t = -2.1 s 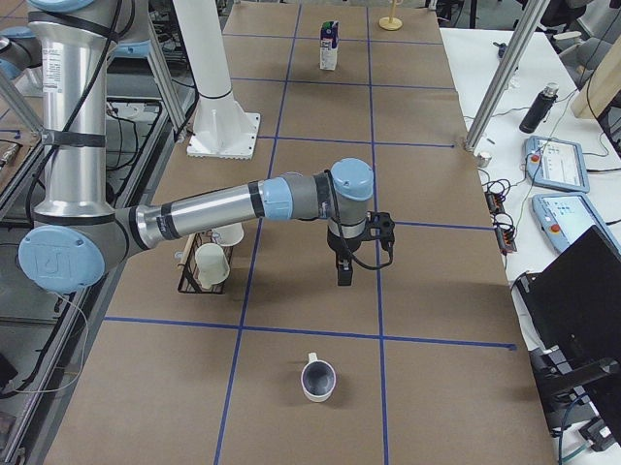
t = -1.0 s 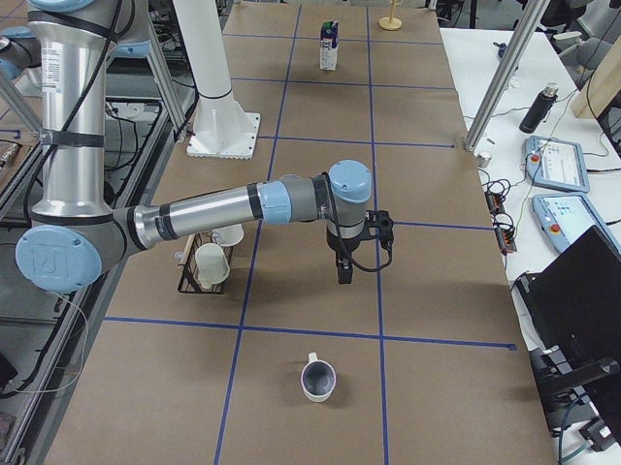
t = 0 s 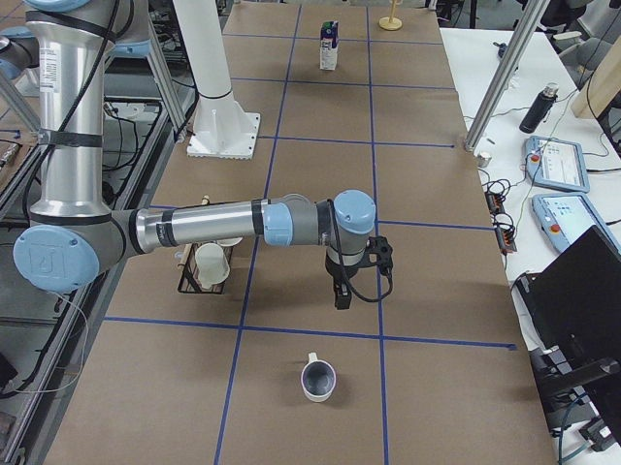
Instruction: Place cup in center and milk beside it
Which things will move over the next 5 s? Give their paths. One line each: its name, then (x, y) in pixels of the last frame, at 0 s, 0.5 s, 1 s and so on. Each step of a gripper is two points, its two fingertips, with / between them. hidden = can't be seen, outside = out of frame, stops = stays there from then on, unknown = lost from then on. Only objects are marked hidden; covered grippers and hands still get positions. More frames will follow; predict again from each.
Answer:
white mug with dark interior: (318, 380) (318, 380) (318, 380) hidden hidden hidden hidden (343, 328) (368, 244) (386, 174) (383, 159)
robot's right gripper: (335, 275)/(339, 306) (330, 322)/(336, 357) (323, 355)/(328, 393) (319, 367)/(323, 404) (314, 378)/(317, 413) (313, 387)/(315, 419) (318, 398)/(318, 400) (358, 349)/(359, 351) (397, 249)/(398, 250) (392, 167)/(393, 168) (382, 135)/(382, 136)

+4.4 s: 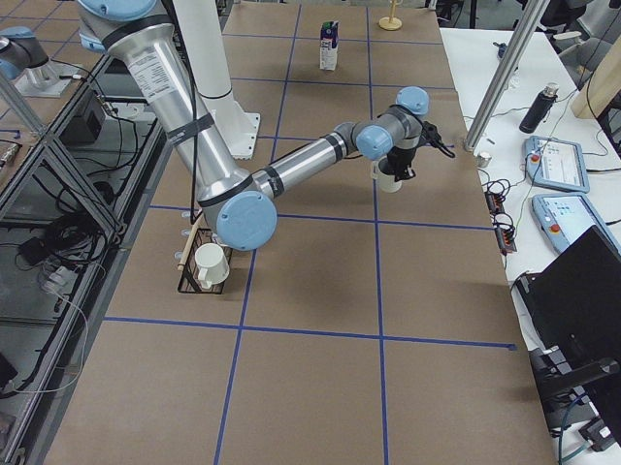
white mug with dark interior: (387, 177) (384, 162) (380, 147) (377, 132) (376, 133) (376, 135) hidden hidden hidden hidden (376, 135)
robot's left gripper: outside/(343, 3) outside/(343, 3) outside/(343, 2) outside/(344, 2) outside/(344, 2) outside/(345, 2) outside/(347, 6) (345, 6)/(345, 14) (343, 8)/(344, 16) (340, 10)/(339, 18) (333, 15)/(332, 23)
robot's right gripper: (396, 179)/(397, 180) (383, 138)/(383, 139) (380, 133)/(381, 134) (382, 133)/(383, 133) (380, 136)/(381, 137) (381, 128)/(386, 137) (394, 132)/(400, 151) (379, 179)/(384, 203) (357, 221)/(364, 249) (347, 231)/(353, 261) (346, 231)/(352, 261)

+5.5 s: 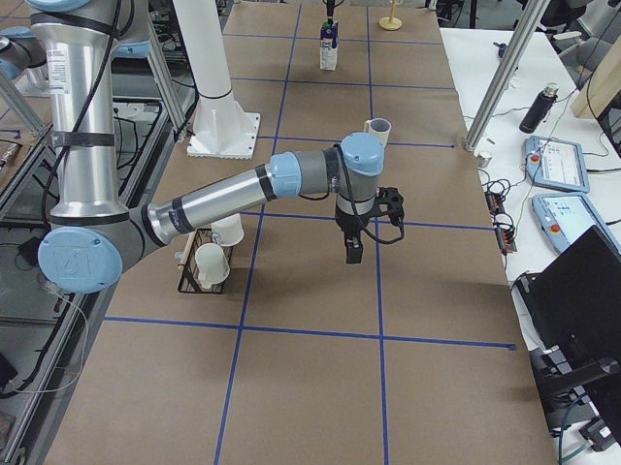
blue and white milk carton: (329, 46) (329, 46) (329, 46) (329, 46) (329, 46) (330, 46) (340, 48) (359, 59) (380, 82) (395, 101) (393, 109)
robot's left gripper: (330, 18)/(329, 26) (330, 23)/(329, 32) (332, 26)/(331, 35) (334, 28)/(333, 37) (333, 31)/(332, 39) (333, 34)/(332, 40) (339, 34)/(339, 39) (370, 38)/(372, 45) (397, 69)/(400, 76) (399, 88)/(402, 95) (394, 94)/(398, 101)

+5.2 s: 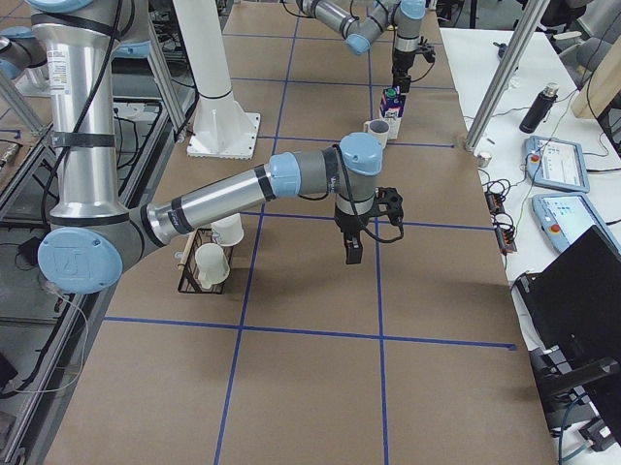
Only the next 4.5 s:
robot's left gripper: (395, 91)/(399, 101) (396, 74)/(401, 84) (376, 38)/(376, 48) (363, 7)/(359, 18) outside/(345, 7) outside/(340, 6) stops
robot's right gripper: (345, 232)/(351, 262) (345, 232)/(351, 262) (346, 232)/(352, 261) (347, 231)/(353, 261) (348, 232)/(353, 261) (348, 242)/(350, 272) stops

